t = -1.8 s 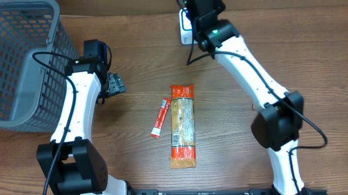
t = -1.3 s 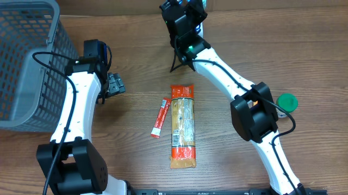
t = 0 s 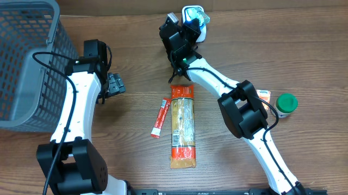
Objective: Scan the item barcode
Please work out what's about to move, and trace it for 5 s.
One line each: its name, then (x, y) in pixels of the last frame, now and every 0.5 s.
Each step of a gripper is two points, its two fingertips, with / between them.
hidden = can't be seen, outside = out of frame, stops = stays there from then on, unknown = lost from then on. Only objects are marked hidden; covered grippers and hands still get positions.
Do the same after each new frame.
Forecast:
teal packet: (198, 17) (194, 15) hidden (228, 98) (230, 99) (231, 100) (249, 106) (260, 105) stops
small orange packet: (262, 101) (262, 101) (262, 101) (262, 101) (262, 101) (262, 101) (267, 101) hidden (279, 102) stops
green-lidded jar: (284, 106) (284, 106) hidden (284, 106) (284, 106) (284, 106) hidden hidden (297, 109) stops
robot's right gripper: (197, 24)/(197, 24) (196, 20)/(196, 20) (219, 28)/(219, 28) (236, 89)/(236, 89) (228, 88)/(242, 81) (219, 84)/(219, 84) (240, 101)/(240, 101) (251, 101)/(251, 101) (209, 96)/(226, 96) (160, 106)/(181, 102) (158, 105)/(163, 105)

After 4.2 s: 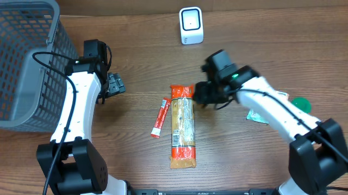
red stick sachet: (160, 118) (160, 118) (160, 118) (160, 118) (160, 118) (160, 119) hidden (189, 113) (188, 121) (190, 123) (190, 123)
robot's right gripper: (192, 99)/(204, 98) (151, 107)/(171, 103) (152, 112)/(161, 112) (155, 116)/(165, 116) (156, 119)/(163, 119) (160, 118)/(160, 118) (173, 112)/(173, 112) (188, 113)/(188, 113) (188, 121)/(188, 121) (186, 125)/(189, 117) (193, 117)/(198, 109)

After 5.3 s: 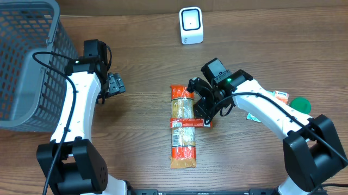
robot's right gripper: (195, 115)/(202, 108) (199, 123)/(207, 112) (189, 116)/(191, 113) (176, 123)/(182, 119) (177, 123)/(184, 119) (172, 125)/(180, 122) (164, 124)/(172, 122) (170, 113)/(186, 109) (209, 107)/(227, 108) (204, 120)/(216, 122) (203, 121)/(213, 122)

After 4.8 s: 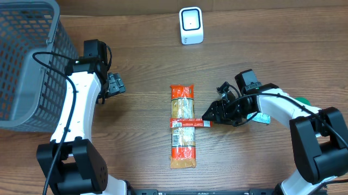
red stick sachet: (190, 123) (189, 123) (187, 123) (185, 123) (185, 123) (185, 123) (183, 124) (180, 123) (184, 116) stops
robot's right gripper: (203, 120)/(213, 122) (203, 122)/(213, 124) (198, 125)/(209, 126) (195, 123)/(203, 124) (195, 122)/(203, 123) (195, 120)/(204, 121) (195, 122)/(199, 123) (195, 122)/(195, 122) (200, 114)/(202, 114) (199, 114)/(204, 115) (196, 115)/(202, 117)

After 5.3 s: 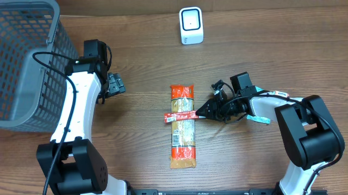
red stick sachet: (184, 116) (182, 116) (183, 111) (193, 87) (206, 57) hidden (198, 17) (197, 15) (198, 20) (190, 25) hidden
robot's right gripper: (196, 115)/(199, 117) (195, 116)/(196, 117) (198, 110)/(198, 110) (209, 90)/(209, 90) (222, 54)/(222, 54) (203, 38)/(203, 38) (202, 21)/(202, 21) (201, 19)/(201, 19) (199, 28)/(199, 28) (192, 31)/(192, 31) (191, 44)/(191, 44)

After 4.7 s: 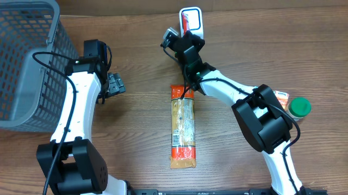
red stick sachet: (186, 27) hidden hidden hidden hidden hidden (258, 106) (232, 118) stops
robot's right gripper: (189, 35)/(189, 35) (192, 44)/(192, 44) (237, 29)/(237, 29) (258, 89)/(259, 89) (258, 80)/(258, 80) (261, 84)/(263, 84) (258, 98)/(271, 99) (253, 91)/(256, 91) (221, 107)/(221, 107) (231, 114)/(233, 114) (221, 114)/(222, 114)

